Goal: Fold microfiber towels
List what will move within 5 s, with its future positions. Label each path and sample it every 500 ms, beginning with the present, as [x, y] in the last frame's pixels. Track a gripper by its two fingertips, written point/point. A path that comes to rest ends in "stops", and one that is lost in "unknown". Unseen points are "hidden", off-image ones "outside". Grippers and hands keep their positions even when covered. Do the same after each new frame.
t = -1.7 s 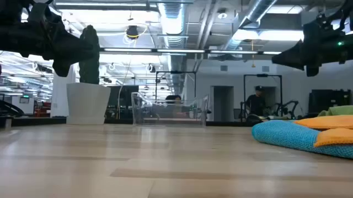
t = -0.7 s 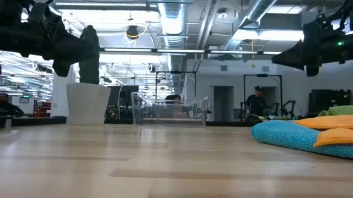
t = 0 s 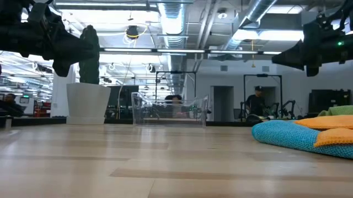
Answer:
robot's left gripper: [95, 56]/[94, 49] [95, 56]/[94, 48] [95, 59]/[96, 50] [96, 45]/[96, 35] [119, 13]/outside [195, 10]/outside [245, 42]/[256, 25] [266, 65]/[280, 49] [266, 62]/[280, 48] [265, 59]/[280, 45] [270, 79]/[286, 67]
robot's right gripper: [271, 60]/[272, 62] [271, 60]/[272, 62] [271, 60]/[272, 62] [271, 60]/[272, 62] [271, 48]/[271, 53] outside outside outside outside stops

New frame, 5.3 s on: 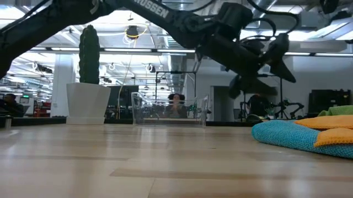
green microfiber towel: [341, 114] [341, 114] [341, 114] [341, 114] [341, 114] [341, 114] [342, 115] [342, 115] [321, 91] [279, 77] [242, 107]
robot's left gripper: [280, 92]/[297, 80] [300, 101]/[321, 89] [305, 100]/[326, 88] [309, 105]/[331, 95] [313, 124]/[336, 116] [337, 115]/outside [327, 118]/[343, 113] [344, 113]/[345, 112] [295, 37]/[295, 37] [176, 10]/[176, 10] outside
robot's right gripper: outside outside outside outside outside outside outside outside outside [280, 1]/[280, 6] [247, 42]/[248, 46]

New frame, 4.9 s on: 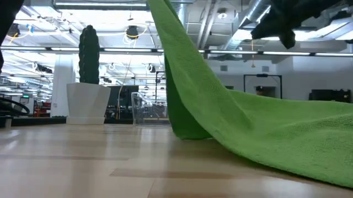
green microfiber towel: [245, 114] [227, 80] [125, 90] [89, 100] [69, 109] [65, 119] [65, 122] [72, 122] [99, 120] [150, 124] [150, 125]
robot's left gripper: outside outside outside [89, 19]/[89, 19] [4, 39]/[4, 39] outside outside outside [53, 46]/[53, 46] [92, 56]/[91, 56] [89, 57]/[89, 57]
robot's right gripper: [248, 37]/[249, 41] [248, 35]/[248, 43] [244, 34]/[245, 42] [232, 40]/[233, 48] [207, 33]/[210, 40] [160, 23]/[163, 30] [119, 66]/[124, 73] [135, 119]/[140, 124] [195, 135]/[198, 143] [193, 68]/[195, 76] [137, 90]/[138, 93]

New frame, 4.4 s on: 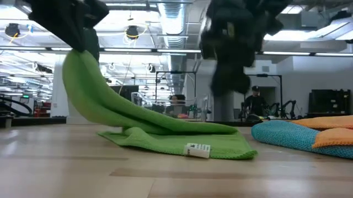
green microfiber towel: [150, 124] [150, 125] [151, 125] [151, 125] [158, 127] [166, 110] [174, 89] [180, 70] [142, 69] [140, 80] [150, 101]
robot's left gripper: [86, 53]/[86, 53] [91, 56]/[91, 56] [88, 58]/[88, 58] [88, 58]/[88, 58] [86, 60]/[86, 60] [86, 61]/[86, 61] [107, 36]/[107, 36] outside outside outside outside
robot's right gripper: [207, 84]/[209, 92] [145, 83]/[146, 87] [140, 106]/[136, 110] [147, 125]/[143, 127] [160, 128]/[156, 131] [165, 110]/[165, 110] [180, 32]/[180, 32] outside outside outside outside

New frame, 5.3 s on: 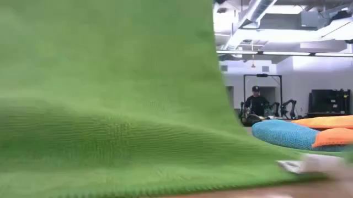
green microfiber towel: [121, 107] [128, 109] [135, 111] [139, 113] [139, 113] [137, 112] [135, 128] [134, 137] stops
robot's left gripper: outside [83, 22]/[83, 22] [88, 50]/[88, 50] [82, 63]/[82, 63] [76, 62]/[76, 62] [69, 60]/[69, 60] [69, 53]/[67, 52] [61, 53]/[45, 48] [66, 83]/[54, 80] [53, 97]/[38, 93] [44, 101]/[30, 98]
robot's right gripper: outside [185, 29]/[185, 30] [190, 50]/[190, 50] [196, 57]/[196, 58] [200, 56]/[201, 57] [199, 71]/[200, 73] [205, 71]/[205, 75] [209, 69]/[208, 77] [216, 103]/[215, 108] [237, 130]/[234, 132] [245, 135]/[243, 136]

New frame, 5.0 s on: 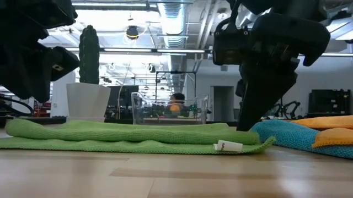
robot's left gripper: [44, 101]/[30, 98] [59, 90]/[57, 89] [76, 93]/[75, 93] [53, 116]/[51, 115] outside [49, 63]/[47, 60] [108, 84]/[107, 83] [102, 102]/[101, 102] [96, 111]/[96, 111] stops
robot's right gripper: [245, 135]/[243, 136] [244, 109]/[243, 111] [245, 117]/[240, 120] [255, 115]/[245, 122] [238, 116]/[233, 121] [208, 102]/[208, 109] [206, 121]/[207, 126] [208, 126]/[208, 132] [225, 111]/[219, 120] [177, 121]/[181, 127] [202, 122]/[201, 131]

